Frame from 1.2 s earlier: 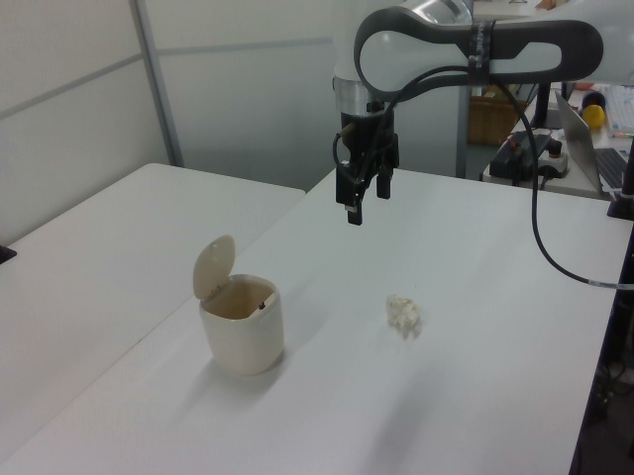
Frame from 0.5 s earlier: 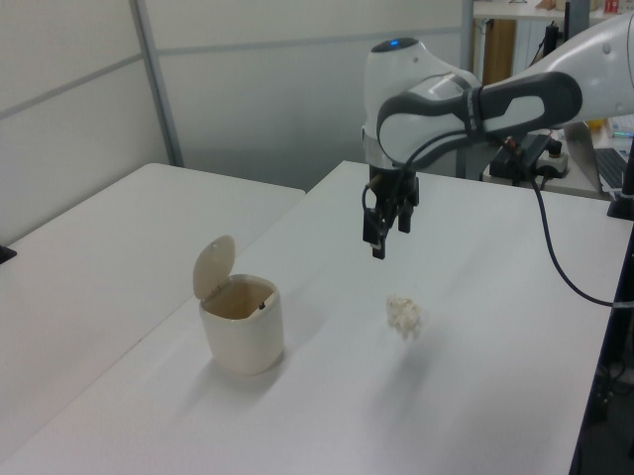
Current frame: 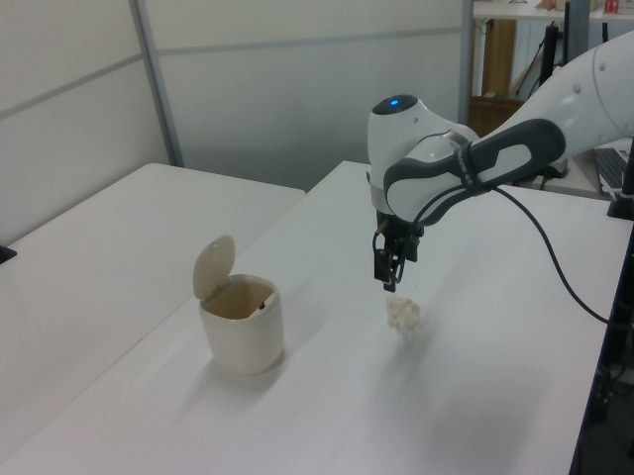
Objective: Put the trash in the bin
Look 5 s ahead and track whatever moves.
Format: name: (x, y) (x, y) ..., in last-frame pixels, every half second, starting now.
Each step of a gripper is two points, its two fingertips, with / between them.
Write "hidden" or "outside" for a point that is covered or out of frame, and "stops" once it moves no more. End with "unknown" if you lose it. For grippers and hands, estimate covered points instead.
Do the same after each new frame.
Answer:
crumpled white paper: (403, 315) (403, 315) (402, 315) (358, 231) (298, 235) (255, 286) (243, 320) hidden hidden hidden hidden
gripper: (412, 261)/(392, 289) (412, 280)/(395, 311) (408, 297)/(397, 314) (365, 230)/(359, 235) (310, 235)/(302, 239) (261, 270)/(253, 274) (263, 262)/(232, 275) (305, 240)/(271, 266) (364, 200)/(338, 230) (385, 186)/(362, 215) (388, 196)/(365, 225)

